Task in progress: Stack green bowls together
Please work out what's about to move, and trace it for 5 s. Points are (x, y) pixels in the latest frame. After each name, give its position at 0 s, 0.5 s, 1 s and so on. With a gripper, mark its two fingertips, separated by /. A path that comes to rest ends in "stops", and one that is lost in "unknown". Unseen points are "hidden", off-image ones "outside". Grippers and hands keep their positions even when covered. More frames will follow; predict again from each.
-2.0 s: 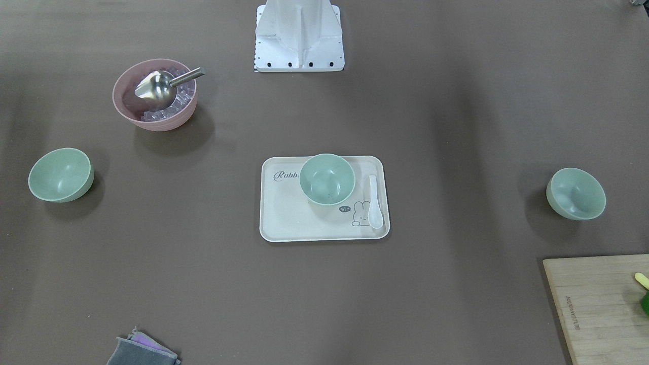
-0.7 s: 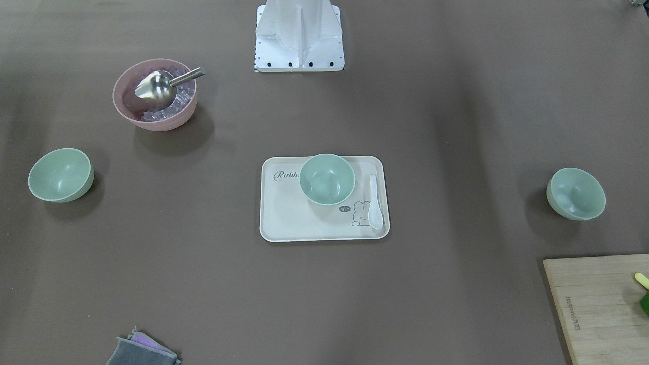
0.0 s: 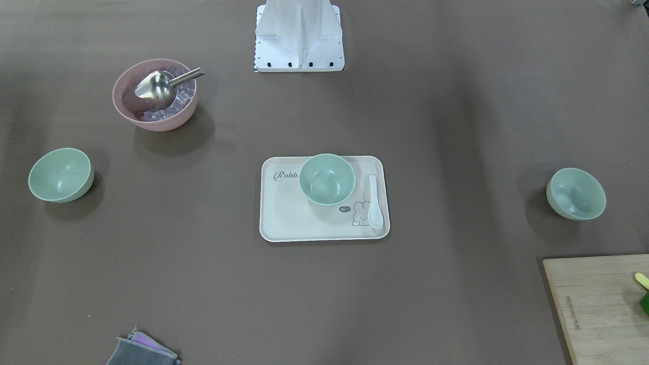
light green bowl: (61, 175) (61, 175) (61, 175) (61, 175) (61, 175) (61, 175) (61, 175) (61, 175) (61, 175) (72, 181) (119, 190)
robot's left gripper: outside outside outside outside outside outside/(641, 152) outside/(633, 158) stops
robot's right gripper: outside outside outside outside outside (30, 173)/outside (36, 193)/outside (48, 189)/(8, 198) (48, 188)/(24, 194) (44, 189)/(42, 189) (83, 202)/(81, 202)

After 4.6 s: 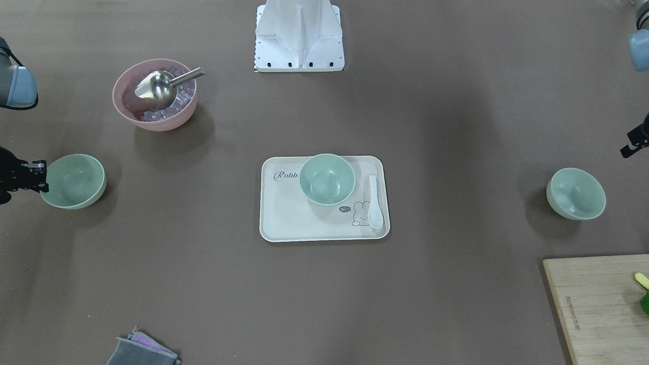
light green bowl: (73, 181) (127, 191) (186, 194) (257, 181) (312, 172) (323, 172) (330, 170) (330, 170) (329, 173) stops
robot's left gripper: outside/(632, 158) outside/(633, 161) outside/(626, 172) outside/(621, 187) outside/(620, 194) outside/(617, 197) outside/(615, 198) outside/(612, 199) (647, 201)/(610, 199) (646, 202)/(610, 201) (632, 204)/(600, 202)
robot's right gripper: (46, 189)/(44, 190) (94, 203)/(92, 203) (182, 197)/(180, 197) (245, 186)/(244, 186) (288, 173)/(286, 173) (301, 173)/(299, 173) (304, 170)/(302, 170) (306, 171)/(305, 170) (310, 168)/(303, 168) (307, 163)/(273, 163) (267, 175)/(231, 174)

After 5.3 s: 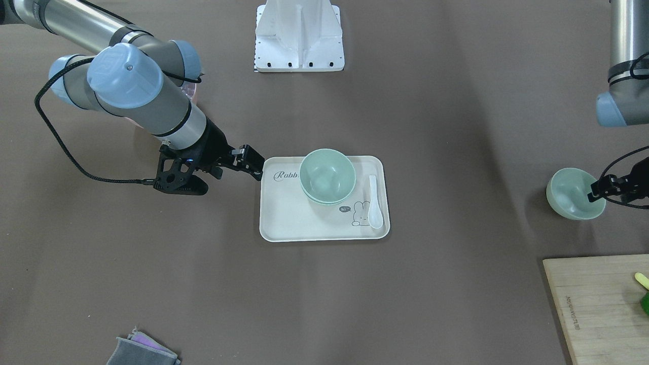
light green bowl: (576, 194) (567, 195) (558, 197) (463, 188) (385, 178) (348, 164) (331, 161) (330, 167) (330, 172) stops
robot's left gripper: (621, 202)/(591, 199) (605, 201)/(593, 200) (588, 201)/(586, 201) (507, 195)/(506, 195) (408, 178)/(407, 178) (372, 163)/(371, 163) (357, 164)/(356, 163) (356, 167)/(354, 166) (376, 170)/(344, 163) (427, 175)/(390, 168) (535, 181)/(494, 170)
robot's right gripper: (253, 181)/(216, 180) (226, 192)/(188, 191) (188, 200)/(150, 199) (108, 205)/(69, 207) (58, 201)/(19, 205) (42, 199)/(2, 202) (37, 198)/outside (37, 198)/outside (37, 198)/outside (10, 198)/outside outside

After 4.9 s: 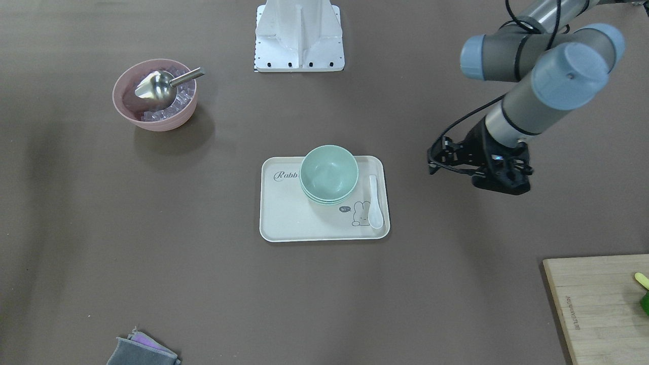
robot's left gripper: (497, 179)/(457, 169) (631, 181)/(586, 168) outside outside outside outside outside outside outside outside outside

